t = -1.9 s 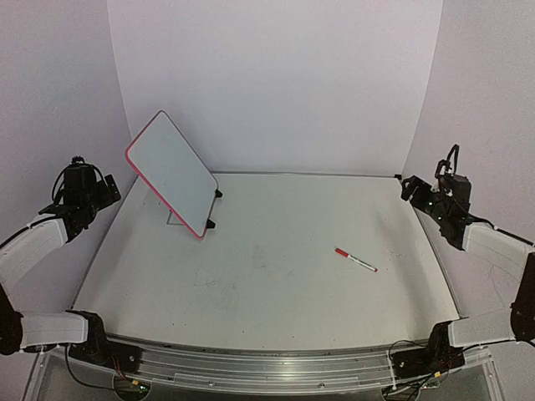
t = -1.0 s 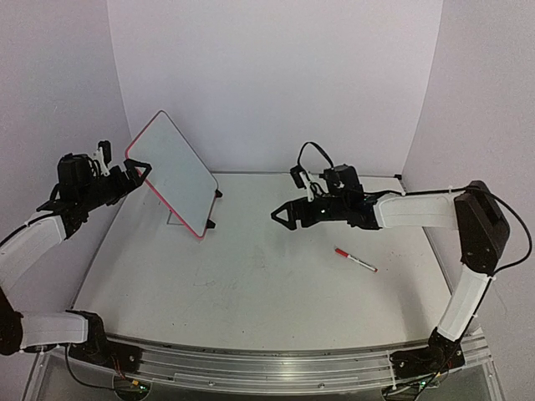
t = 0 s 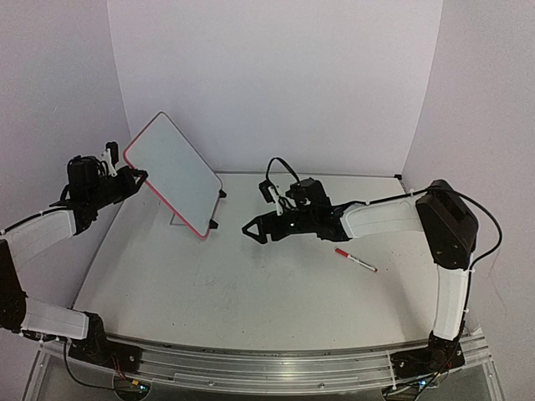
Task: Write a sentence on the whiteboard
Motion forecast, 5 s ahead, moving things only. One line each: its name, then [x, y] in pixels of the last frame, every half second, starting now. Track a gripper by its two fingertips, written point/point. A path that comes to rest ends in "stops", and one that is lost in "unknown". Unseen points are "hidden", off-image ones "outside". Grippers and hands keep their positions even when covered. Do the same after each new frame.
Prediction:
red-framed whiteboard: [173, 175] [201, 179] [225, 185] [244, 195] [260, 209] stops
white marker pen: [358, 261] [358, 261] [358, 261] [358, 261] [358, 261] [358, 261] [358, 261] [361, 260] [338, 258] [275, 289] [251, 285]
red marker cap: [342, 252] [342, 252] [342, 252] [342, 252] [342, 252] [342, 252] [344, 251] [355, 242] [328, 234] [256, 268] [231, 265]
left gripper: [147, 175]/[143, 172] [168, 176]/[164, 173] [188, 177]/[184, 174] [204, 187]/[200, 183] [217, 202]/[213, 198] [209, 208]/[207, 203] [183, 194]/[180, 190] [156, 198]/[152, 194] [165, 224]/[161, 220] [195, 258]/[193, 253] [225, 262]/[223, 258]
right gripper: [242, 230]/[253, 221] [237, 244]/[248, 235] [259, 234]/[270, 226] [292, 235]/[300, 226] [334, 244]/[336, 231] [346, 258]/[353, 248] [353, 261]/[356, 256] [357, 259]/[360, 255] [334, 258]/[337, 254] [270, 289]/[272, 285] [244, 285]/[247, 280]

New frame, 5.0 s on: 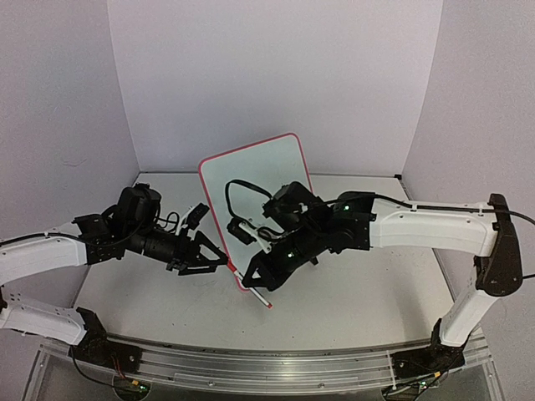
white marker pen: [250, 285] [248, 286] [247, 273] [244, 238] [238, 214] [241, 212] [242, 212] [242, 212] [242, 211] [239, 212] [263, 209]
red marker cap: [230, 265] [228, 266] [223, 253] [217, 226] [211, 207] [215, 205] [217, 203] [216, 201] [215, 202] [214, 205] [194, 204]
left gripper: [227, 262]/[225, 258] [227, 260]/[224, 261] [221, 250]/[219, 246] [212, 224]/[212, 220] [206, 206]/[204, 202] [210, 204]/[209, 200] [212, 201]/[211, 197] [212, 200]/[210, 195] [211, 201]/[209, 196] [209, 203]/[208, 198] [190, 202]/[189, 198]
right gripper: [242, 284]/[246, 280] [241, 285]/[244, 281] [239, 276]/[249, 261] [247, 230]/[254, 223] [240, 208]/[240, 203] [233, 209]/[234, 204] [231, 211]/[232, 206] [231, 211]/[232, 206] [231, 210]/[232, 205] [231, 212]/[232, 207] [255, 210]/[257, 205]

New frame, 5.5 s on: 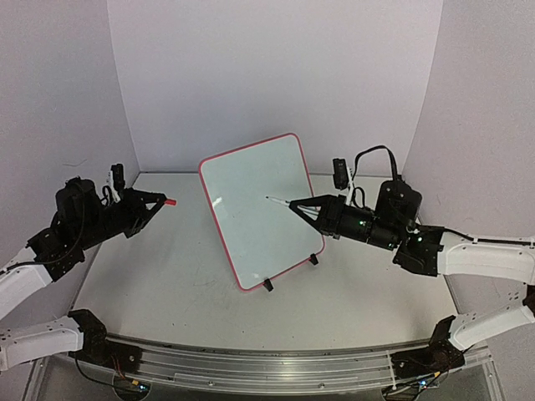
white marker pen: [296, 206] [307, 209] [303, 215] [296, 209] [279, 193] [262, 183] [252, 179] [243, 174] [235, 171] [233, 171] [235, 188]
red marker cap: [168, 201] [171, 256] [177, 265] [185, 267] [191, 263] stops
left gripper: [165, 200]/[164, 196] [171, 252]/[171, 248] [171, 260]/[182, 255] [179, 237]/[186, 232] [195, 200]/[193, 195] [204, 192]/[202, 187] [206, 188]/[203, 184] stops
right gripper: [289, 206]/[291, 202] [298, 210]/[299, 206] [295, 216]/[297, 212] [288, 211]/[290, 207] [271, 195]/[272, 191] [255, 185]/[256, 181] [245, 180]/[246, 176] [236, 176]/[237, 172] [227, 173]/[229, 169] [225, 173]/[227, 169] [227, 191]/[229, 187]

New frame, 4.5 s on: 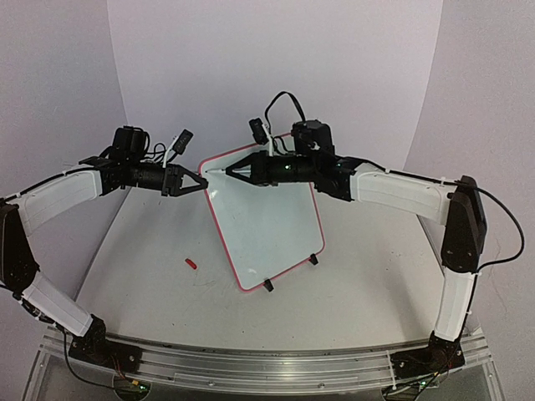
white marker pen: [232, 171] [235, 190] [237, 175] [232, 174] [233, 174] [238, 174] [238, 178] [238, 182] [240, 185] [246, 180] [249, 173]
right gripper: [225, 173]/[227, 169] [227, 192]/[229, 188] [229, 176]/[231, 172] [224, 175]/[225, 171] [225, 175]/[227, 171] [230, 175]/[232, 171] [229, 180]/[231, 175] [230, 184]/[232, 180] [232, 186]/[234, 182] [238, 181]/[239, 177] [241, 175]/[243, 171]

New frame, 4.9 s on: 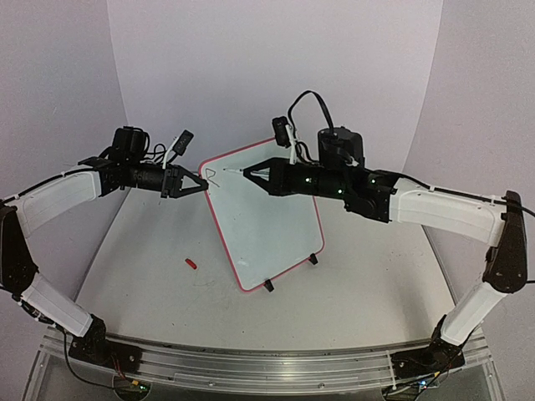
white marker pen: [251, 172] [244, 177] [245, 177] [246, 176] [247, 182] [247, 179] [246, 173] [244, 173] [244, 173] [255, 171] [259, 169]
right gripper: [242, 174]/[244, 170] [237, 180]/[238, 175] [237, 179]/[238, 175] [237, 179]/[239, 175] [239, 184]/[241, 180] [239, 181]/[241, 177] [237, 175]/[239, 171] [236, 175]/[238, 170] [236, 175]/[237, 171] [246, 173]/[248, 169] [250, 171]/[252, 167]

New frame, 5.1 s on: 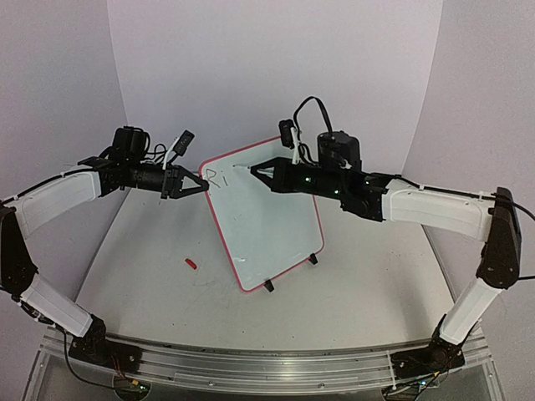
white marker pen: [258, 169] [254, 172] [252, 174] [253, 178] [258, 179] [258, 184] [257, 172] [259, 175] stops
right gripper: [250, 170]/[252, 166] [246, 174]/[248, 170] [244, 176]/[246, 172] [245, 179]/[247, 175] [250, 181]/[251, 177] [249, 186]/[251, 182] [249, 174]/[251, 170] stops

